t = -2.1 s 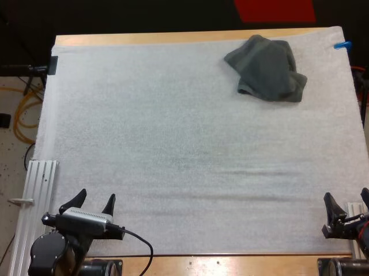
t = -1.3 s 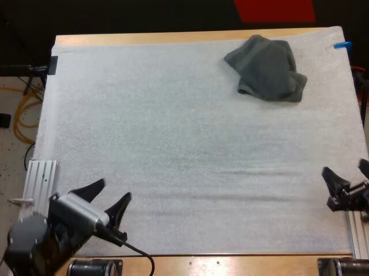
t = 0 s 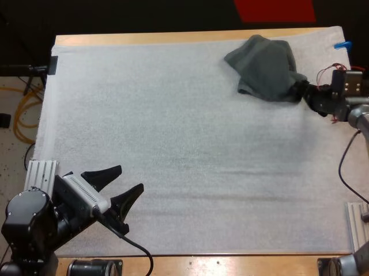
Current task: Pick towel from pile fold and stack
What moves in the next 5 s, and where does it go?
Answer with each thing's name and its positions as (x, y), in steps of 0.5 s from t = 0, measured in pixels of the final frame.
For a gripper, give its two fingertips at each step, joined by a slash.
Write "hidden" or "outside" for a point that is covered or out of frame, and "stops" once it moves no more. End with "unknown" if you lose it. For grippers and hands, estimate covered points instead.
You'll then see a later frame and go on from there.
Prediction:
dark grey towel: (266, 68) (265, 68) (280, 84) (294, 99) (292, 121) (222, 163) (206, 172) (206, 172) (206, 172) (207, 174) (208, 178)
robot's left gripper: (120, 173)/(139, 188) (119, 172)/(138, 186) (117, 171)/(137, 185) (118, 172)/(137, 185) (118, 172)/(137, 185) (118, 175)/(138, 188) (118, 182)/(137, 194) (110, 182)/(136, 195) (110, 182)/(136, 195) (112, 179)/(137, 191) (145, 154)/(167, 164)
robot's right gripper: (296, 92)/(318, 97) (290, 84)/(302, 91) (305, 55)/(308, 54) (326, 42)/(330, 41) (288, 118)/(291, 116) (198, 163)/(208, 148) (213, 167)/(234, 140) (254, 141)/(281, 125) (244, 159)/(261, 151) (256, 165)/(257, 165) (261, 205)/(261, 205)

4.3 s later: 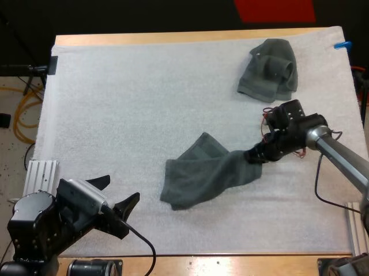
dark grey towel: (206, 172) (208, 176) (209, 181) (210, 185) (210, 185) (211, 172) (211, 151) (207, 169) (207, 172) (209, 168) (209, 175)
robot's left gripper: (110, 182)/(136, 195) (123, 165)/(146, 173) (173, 152)/(194, 164) (183, 151)/(204, 159) (190, 160)/(204, 165) (198, 156)/(198, 157) (190, 136)/(191, 137) (171, 160)/(171, 160) (179, 164)/(179, 164) (179, 136)/(194, 144) (159, 139)/(179, 152)
robot's right gripper: (252, 158)/(256, 156) (258, 194)/(258, 194) (262, 209)/(263, 208) (262, 209)/(263, 208) (262, 209)/(263, 208) (262, 205)/(262, 205) (263, 146)/(264, 146) (264, 153)/(264, 153) (254, 164)/(254, 164) (236, 146)/(253, 135) (252, 149)/(277, 136)

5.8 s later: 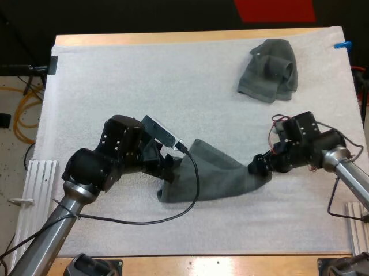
dark grey towel: (209, 175) (212, 181) (217, 187) (222, 190) (223, 190) (223, 190) (223, 190) (223, 191) stops
robot's left gripper: (165, 147)/(184, 158) (159, 149)/(178, 161) (159, 149)/(178, 161) (161, 143)/(180, 155) (164, 139)/(183, 151) (167, 140)/(185, 153) (167, 140)/(185, 153) (169, 140)/(187, 153) (192, 129)/(212, 146) (213, 130)/(231, 146) (223, 147)/(238, 166)
robot's right gripper: (254, 170)/(272, 158) (265, 182)/(266, 182) (280, 223)/(280, 223) (283, 211)/(292, 200) (282, 222)/(307, 212) (280, 211)/(300, 212) (272, 215)/(288, 217) (283, 215)/(284, 215) (286, 215)/(288, 215) stops

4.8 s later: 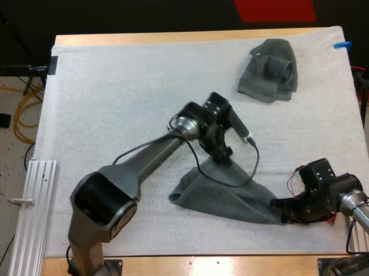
dark grey towel: (224, 193) (225, 194) (224, 188) (226, 156) (227, 132) (219, 162) (212, 191) (206, 173) (201, 158) stops
robot's left gripper: (218, 139)/(235, 156) (224, 148)/(238, 167) (230, 161)/(231, 162) (207, 119)/(209, 120) (171, 112)/(172, 113) (170, 155)/(172, 156) (173, 157)/(174, 158) (169, 106)/(170, 106) (170, 107)/(172, 107) (151, 84)/(170, 92) (119, 111)/(142, 120)
robot's right gripper: (287, 218)/(288, 218) (287, 218)/(288, 218) (286, 218)/(288, 218) (295, 143)/(296, 143) (272, 123)/(273, 122) (262, 164)/(263, 163) (264, 158)/(265, 157) (253, 119)/(254, 118) (250, 115)/(251, 114) (244, 95)/(270, 82) (270, 113)/(302, 98)

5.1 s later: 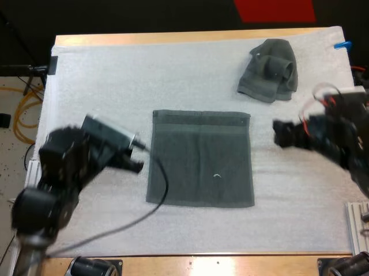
dark grey towel: (201, 159) (201, 159) (201, 159) (201, 159) (201, 159) (201, 159) (201, 159) (201, 159) (201, 158) (202, 153) (201, 144)
robot's left gripper: (114, 125)/(138, 133) (114, 184)/(135, 189) (120, 186)/(140, 191) (120, 186)/(140, 191) (122, 182)/(142, 187) (131, 180)/(151, 183) (144, 191)/(165, 191) (158, 193)/(170, 192) (167, 205)/(167, 205) (164, 163)/(164, 163) (163, 149)/(163, 149)
robot's right gripper: (276, 126)/(309, 112) (274, 190)/(301, 186) (246, 196)/(267, 199) (238, 197)/(254, 200) (248, 196)/(254, 197) (252, 197)/(252, 197) (252, 198)/(252, 198) (252, 198)/(252, 198) (258, 198)/(258, 198) (243, 160)/(243, 160) (244, 130)/(244, 130)

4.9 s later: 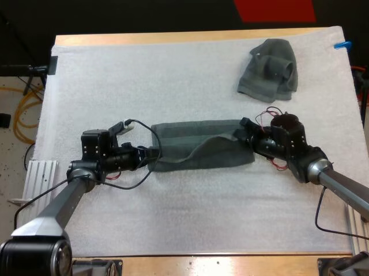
dark grey towel: (201, 145) (201, 143) (201, 143) (200, 142) (200, 141) (200, 140) (200, 140) (200, 140) (200, 140) (213, 139) (234, 138)
robot's left gripper: (163, 151)/(163, 151) (163, 136)/(163, 135) (162, 138)/(164, 137) (159, 127)/(167, 123) (131, 117)/(149, 121) (114, 160)/(137, 166) (119, 162)/(141, 168) (124, 165)/(144, 170) (124, 166)/(144, 171) (124, 167)/(144, 172) (130, 171)/(148, 176)
robot's right gripper: (241, 132)/(241, 132) (249, 127)/(250, 127) (249, 127)/(249, 127) (235, 110)/(253, 113) (248, 117)/(272, 111) (268, 145)/(295, 139) (282, 120)/(304, 120) (268, 121)/(284, 122) (235, 131)/(251, 130) (234, 136)/(242, 136) (265, 133)/(266, 133)

